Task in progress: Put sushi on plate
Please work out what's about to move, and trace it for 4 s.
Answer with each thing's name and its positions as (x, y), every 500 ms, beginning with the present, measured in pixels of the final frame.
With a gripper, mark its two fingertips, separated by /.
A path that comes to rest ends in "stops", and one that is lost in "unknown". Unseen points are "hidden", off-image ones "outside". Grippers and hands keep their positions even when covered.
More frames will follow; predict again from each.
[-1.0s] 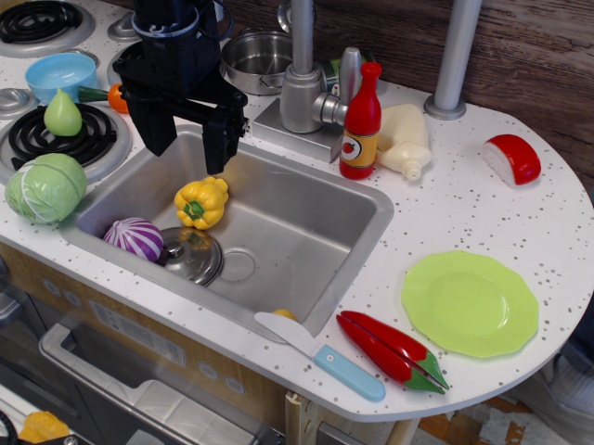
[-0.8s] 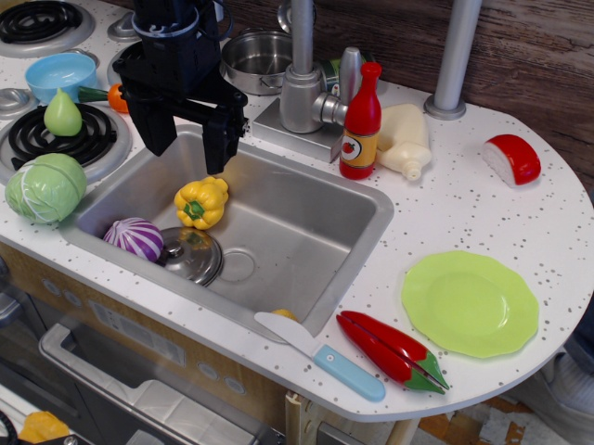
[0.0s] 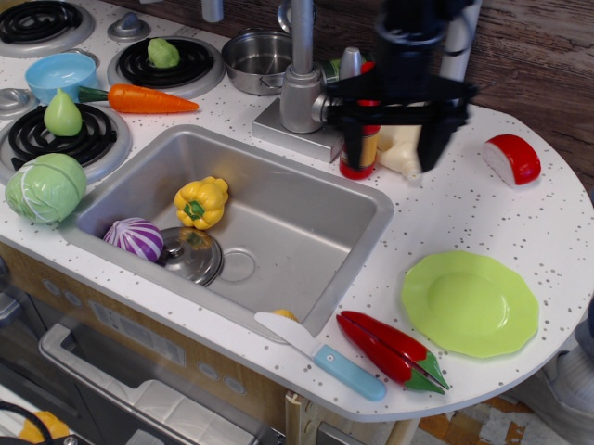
red and white sushi: (511, 160) (511, 160) (511, 160) (511, 161) (507, 161) (505, 154) (491, 203) (485, 251) (484, 282)
black gripper: (355, 168)/(426, 171) (443, 157)/(509, 150) (484, 146)/(541, 140) (491, 160)/(542, 153) (480, 174)/(527, 164) (474, 170)/(526, 160) (456, 219)/(513, 206) (452, 265)/(510, 253) (454, 280)/(520, 269)

